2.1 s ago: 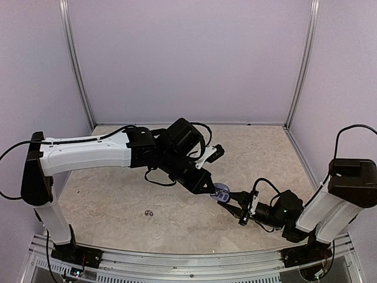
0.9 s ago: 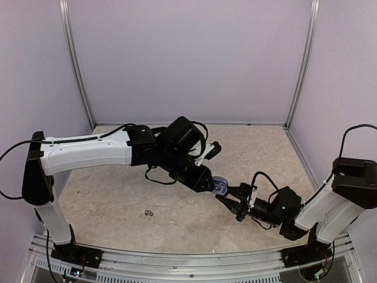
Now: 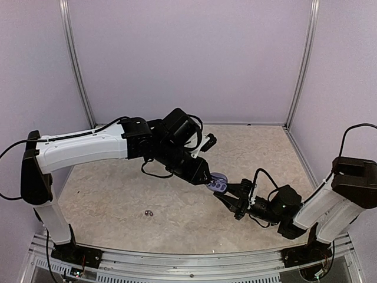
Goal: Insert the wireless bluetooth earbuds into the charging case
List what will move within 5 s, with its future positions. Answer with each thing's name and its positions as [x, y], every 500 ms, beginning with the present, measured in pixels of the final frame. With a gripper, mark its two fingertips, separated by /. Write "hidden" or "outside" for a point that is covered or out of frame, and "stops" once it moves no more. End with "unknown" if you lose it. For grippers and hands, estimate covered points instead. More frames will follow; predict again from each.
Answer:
purple charging case: [217, 183] [216, 182] [215, 181] [224, 174] [232, 169] [233, 169] [231, 169] [229, 169] [228, 168] [226, 168] [225, 168]
shiny purple earbud: [211, 181] [209, 186] [207, 191] [174, 224] [169, 229] stops
shiny purple earbud: [149, 213] [149, 213] [149, 213] [149, 213] [149, 213] [149, 213] [156, 208] [165, 201] [174, 195] [184, 188] [193, 181]
robot's left gripper: [204, 179]/[211, 182] [201, 175]/[209, 179] [197, 169]/[219, 182] [172, 162]/[194, 172] [154, 209]/[165, 213] [145, 197]/[150, 197] [145, 209]/[151, 210] [148, 215]/[151, 215] [148, 206]/[150, 207] [190, 162]/[192, 163] [207, 161]/[210, 162]
robot's right gripper: [215, 193]/[218, 186] [212, 191]/[215, 184] [211, 190]/[215, 183] [218, 186]/[222, 180] [231, 176]/[235, 169] [229, 179]/[233, 173] [229, 180]/[233, 173] [229, 180]/[233, 174] [229, 180]/[233, 174] [220, 183]/[224, 176] [218, 180]/[222, 172]

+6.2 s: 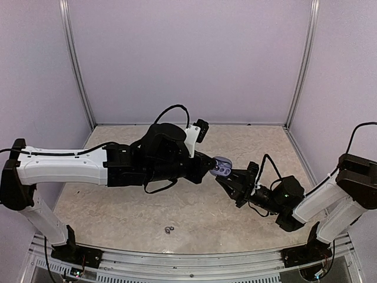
purple charging case: [221, 167] [222, 164] [221, 163] [220, 164] [223, 159] [229, 157] [245, 154] [253, 152] [251, 153] [248, 155] [246, 156]
shiny purple earbud: [216, 165] [217, 162] [218, 163] [218, 165] [215, 175] [215, 194] [216, 204] [217, 201] [218, 197] [220, 192] [222, 187]
robot's left gripper: [211, 162]/[214, 163] [211, 161]/[215, 162] [212, 160]/[216, 161] [209, 163]/[216, 166] [205, 166]/[215, 169] [200, 182]/[206, 186] [193, 187]/[199, 190] [215, 194]/[220, 197] [211, 202]/[214, 204] [205, 204]/[207, 206] [212, 168]/[214, 169]
robot's right gripper: [217, 178]/[221, 171] [217, 175]/[221, 168] [217, 172]/[221, 166] [216, 174]/[220, 168] [217, 172]/[221, 166] [221, 167]/[225, 161] [243, 161]/[247, 156] [254, 160]/[259, 156] [254, 162]/[259, 157] [253, 162]/[258, 158] [241, 174]/[246, 169]

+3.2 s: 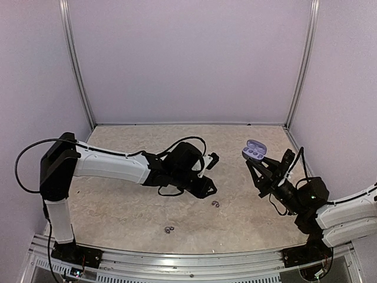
purple charging case: [254, 151] [252, 152] [250, 154] [247, 156] [245, 157] [243, 159] [240, 160] [238, 162] [235, 163] [233, 166] [233, 166]
shiny purple earbud: [216, 204] [217, 199] [219, 195] [221, 190] [223, 185] [225, 180] [227, 176] [228, 171] [230, 166] [232, 167] [230, 170]
robot's left gripper: [210, 188]/[215, 192] [211, 201]/[216, 204] [210, 203]/[212, 205] [202, 198]/[204, 200] [216, 159]/[218, 161] [223, 165]/[225, 166] [224, 166]/[227, 168] [224, 166]/[227, 167] [223, 165]/[227, 167] [223, 165]/[227, 167] [220, 163]/[227, 167]
robot's right gripper: [249, 160]/[253, 155] [254, 161]/[259, 157] [254, 162]/[259, 157] [249, 166]/[254, 161] [238, 178]/[242, 172] [233, 178]/[237, 171] [231, 177]/[235, 170] stops

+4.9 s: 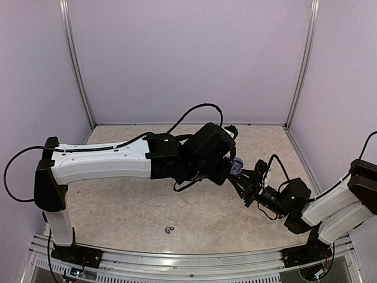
purple charging case: [233, 166] [235, 164] [242, 161] [250, 159] [253, 158] [254, 159] [253, 161] [251, 163] [242, 169] [232, 173] [227, 174]
shiny purple earbud: [232, 166] [217, 202] [213, 219] [214, 227] [215, 230] [215, 230] [215, 228] [213, 225] [216, 195] [218, 176] [218, 174]
robot's left gripper: [220, 163]/[227, 167] [221, 170]/[229, 176] [202, 189]/[209, 195] [201, 214]/[206, 220] [209, 224]/[213, 231] [209, 226]/[212, 233] [212, 227]/[214, 232] [211, 227]/[212, 230] [210, 188]/[211, 191] [214, 172]/[216, 174] [212, 172]/[214, 174]
robot's right gripper: [229, 176]/[233, 170] [231, 173]/[235, 167] [234, 170]/[238, 165] [248, 165]/[252, 160] [249, 168]/[253, 163] [249, 169]/[253, 164] [249, 170]/[253, 164] [248, 171]/[252, 165] [238, 182]/[242, 175] [229, 183]/[232, 176] [224, 184]/[227, 177]

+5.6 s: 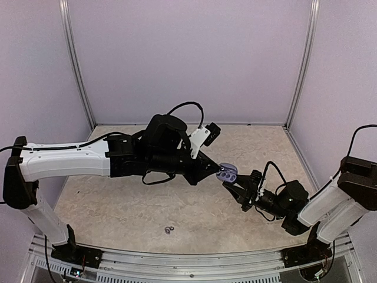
purple charging case: [227, 173] [226, 172] [226, 172] [226, 173] [226, 173] [225, 173] [227, 173] [236, 170] [232, 175] [230, 178] [230, 179]
shiny purple earbud: [221, 169] [223, 171] [223, 173] [222, 173] [221, 174] [220, 175] [222, 174] [230, 171] [226, 177] [223, 180] [223, 181]
robot's left gripper: [216, 167]/[218, 169] [218, 168]/[220, 170] [216, 172]/[220, 174] [216, 170]/[219, 173] [215, 171]/[219, 174] [214, 169]/[220, 173] [196, 159]/[206, 174] [203, 172]/[207, 195] [214, 177]/[215, 194] [219, 180]/[219, 193] [220, 179]/[220, 192]
robot's right gripper: [224, 183]/[228, 176] [223, 183]/[227, 176] [223, 183]/[226, 176] [223, 184]/[226, 177] [223, 183]/[226, 176] [222, 184]/[226, 177] [226, 183]/[229, 175] [232, 184]/[234, 175] [229, 189]/[230, 181] stops

